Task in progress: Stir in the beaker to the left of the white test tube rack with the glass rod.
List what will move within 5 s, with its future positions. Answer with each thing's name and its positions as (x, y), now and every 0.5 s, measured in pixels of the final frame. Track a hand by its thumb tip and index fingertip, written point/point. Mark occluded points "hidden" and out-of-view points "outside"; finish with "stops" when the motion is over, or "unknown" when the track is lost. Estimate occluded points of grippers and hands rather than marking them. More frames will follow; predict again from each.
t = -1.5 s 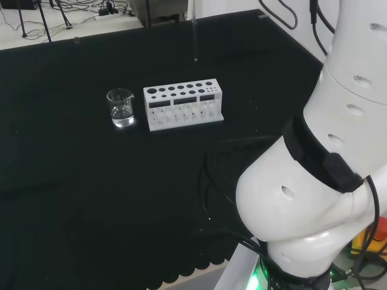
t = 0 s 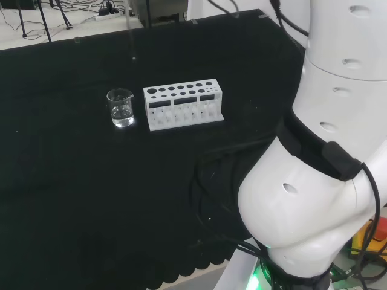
glass rod: (129, 23) (117, 35) (112, 45) (117, 57) (119, 69) (122, 79) (115, 80) (108, 81) (113, 80) (120, 78) (114, 79)
five-fingered robot hand: outside (107, 3)/(105, 8) (107, 9)/(105, 14) (112, 20)/(110, 26) (115, 34)/(113, 41) (118, 44)/(116, 51) (111, 45)/(109, 52) (104, 45)/(102, 52) (110, 44)/(108, 52) (118, 43)/(116, 51) (111, 44)/(109, 51)

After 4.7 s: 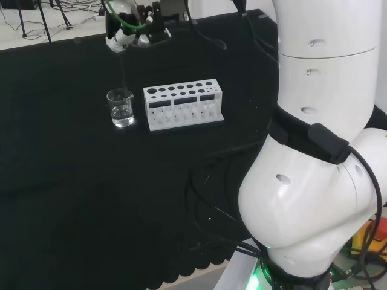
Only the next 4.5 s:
glass rod: (123, 78) (107, 80) (119, 78) (117, 83) (119, 80) (120, 80) (116, 88) (110, 89) (123, 85) (111, 87)
five-fingered robot hand: (122, 43)/(120, 50) (103, 44)/(102, 51) (115, 42)/(114, 50) (115, 47)/(113, 55) (116, 44)/(114, 52) (117, 44)/(115, 52) (114, 52)/(112, 60) (106, 54)/(104, 61) (120, 50)/(119, 57) (109, 51)/(106, 59)

